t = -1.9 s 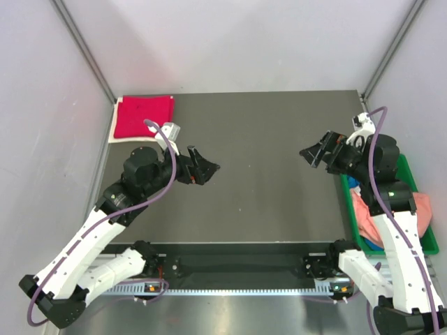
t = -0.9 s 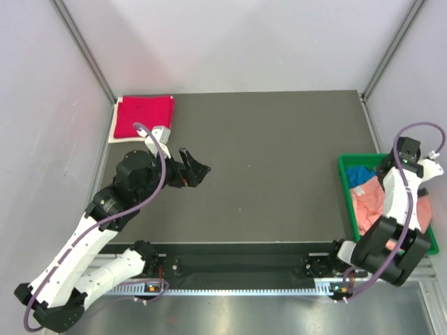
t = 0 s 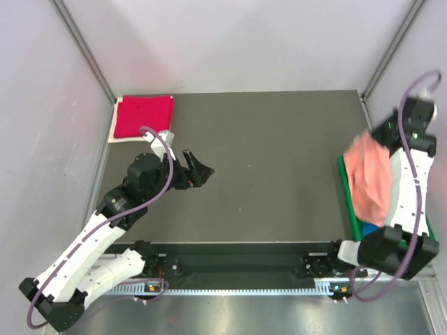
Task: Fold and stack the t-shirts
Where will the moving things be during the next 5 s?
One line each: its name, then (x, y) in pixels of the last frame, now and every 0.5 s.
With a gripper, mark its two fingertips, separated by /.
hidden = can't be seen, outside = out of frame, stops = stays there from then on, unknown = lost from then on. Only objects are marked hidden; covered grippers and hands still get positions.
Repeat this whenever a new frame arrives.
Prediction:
salmon pink t-shirt: (374, 179) (254, 83) (238, 169) stops
robot's left gripper: (194, 171)/(213, 170) (186, 171)/(205, 165) (183, 178)/(202, 172) (186, 191)/(202, 182) (186, 194)/(200, 184) (189, 180)/(201, 170) (190, 184)/(201, 174) (178, 182)/(189, 171) (179, 182)/(189, 171) (178, 183)/(188, 172) (180, 177)/(191, 166)
robot's right gripper: (372, 134)/(372, 134) (289, 102)/(289, 102) (293, 187)/(302, 190) (274, 194)/(286, 196) (278, 196)/(291, 196) (309, 161)/(320, 164) (252, 194)/(260, 201) (230, 213)/(236, 220) (225, 210)/(231, 218) (258, 201)/(258, 201) (309, 196)/(309, 196)

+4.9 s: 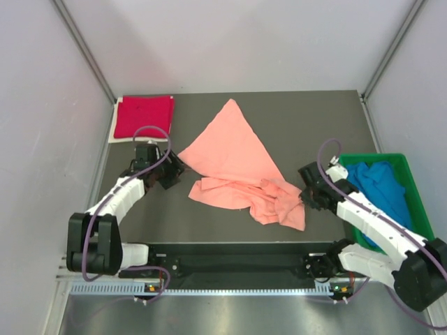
salmon pink t-shirt: (240, 170) (240, 170) (240, 170) (243, 170) (256, 170) (252, 171) (250, 172) (250, 173) (251, 174) (251, 172) (252, 169)
robot's left gripper: (180, 180)/(190, 169) (181, 149)/(187, 144) (186, 153)/(191, 149) (189, 151)/(189, 151) (176, 99)/(176, 99) (168, 137)/(168, 137) (182, 175)/(182, 175) (176, 159)/(185, 154) (171, 195)/(178, 190) (179, 187)/(179, 187) (185, 153)/(187, 152)
robot's right gripper: (306, 198)/(306, 198) (307, 190)/(307, 190) (304, 190)/(304, 190) (304, 189)/(304, 189) (337, 108)/(337, 108) (357, 153)/(357, 153) (344, 183)/(344, 183) (339, 185)/(339, 185) (331, 182)/(331, 182) (332, 182)/(332, 182) (336, 170)/(336, 170)

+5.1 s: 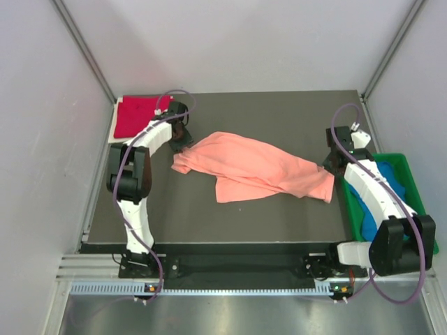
salmon pink t-shirt: (252, 168) (252, 168) (252, 168) (252, 168) (252, 168) (252, 168) (252, 168) (255, 163) (273, 133) (284, 157) (255, 204)
robot's left gripper: (182, 151)/(189, 147) (178, 162)/(184, 157) (181, 162)/(186, 155) (183, 154)/(188, 148) (185, 151)/(189, 146) (186, 151)/(189, 146) (184, 153)/(188, 148) (186, 152)/(186, 152) (158, 82)/(158, 82) (118, 92)/(118, 92) (129, 94)/(129, 94)
robot's right gripper: (334, 169)/(334, 169) (332, 164)/(332, 164) (329, 165)/(329, 165) (329, 166)/(336, 171) (326, 177)/(334, 184) (330, 174)/(336, 179) (335, 175)/(335, 175) (337, 167)/(337, 167) (403, 85)/(403, 85) outside (414, 114)/(414, 114)

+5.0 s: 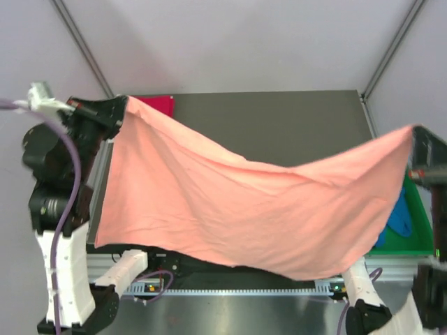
salmon pink t-shirt: (255, 206) (268, 149) (285, 102) (279, 108) (261, 135) (265, 170) (265, 149) (259, 133) (251, 149) (249, 149) (250, 156)
robot's left gripper: (125, 95)/(125, 95) (161, 80)/(161, 80) (164, 59)/(164, 59) (146, 71)/(146, 71) (108, 67)/(108, 67) (160, 69)/(160, 69) (167, 42)/(167, 42) (162, 96)/(162, 96) (164, 167)/(164, 167) (155, 180)/(155, 180) (157, 188)/(157, 188)
robot's right gripper: (421, 121)/(421, 121) (374, 66)/(374, 66) (390, 35)/(390, 35) (389, 71)/(389, 71) outside (392, 54)/(392, 54) (410, 10)/(410, 10) (389, 85)/(389, 85) (333, 191)/(333, 191) (343, 191)/(343, 191) (349, 208)/(349, 208)

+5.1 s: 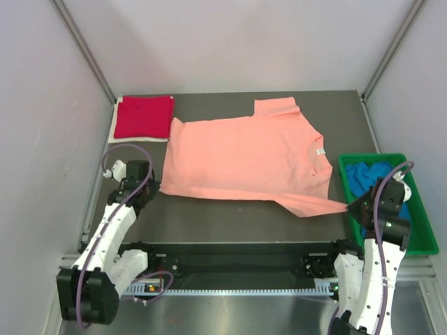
robot's left gripper: (156, 187)/(156, 187) (157, 196)/(157, 196) (159, 198)/(159, 198) (161, 180)/(161, 180) (163, 175)/(163, 175) (165, 175)/(165, 175) (168, 175)/(168, 175) (168, 175)/(168, 175) (166, 172)/(168, 170) (159, 170)/(162, 165) (165, 176)/(168, 171)
robot's right gripper: (352, 208)/(352, 208) (358, 211)/(358, 211) (354, 201)/(354, 201) (342, 188)/(342, 188) (350, 184)/(350, 184) (344, 170)/(344, 170) (338, 156)/(338, 156) (337, 146)/(337, 146) (333, 150)/(333, 150) stops

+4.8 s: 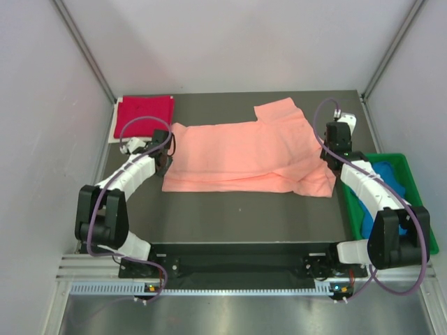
robot's left gripper: (161, 171)/(164, 166) (166, 178)/(168, 172) (168, 178)/(168, 178) (165, 171)/(165, 171) (165, 165)/(167, 160) (160, 167)/(162, 163) (166, 183)/(168, 181) (163, 183)/(166, 180) (160, 183)/(163, 180) (159, 175)/(164, 171) (163, 181)/(167, 178)
robot's right gripper: (331, 152)/(331, 152) (330, 153)/(330, 153) (329, 153)/(329, 153) (329, 149)/(329, 149) (326, 144)/(326, 144) (322, 140)/(322, 140) (318, 138)/(318, 138) (305, 133)/(305, 133) (306, 132)/(306, 132) (304, 131)/(304, 131) (302, 131)/(302, 131)

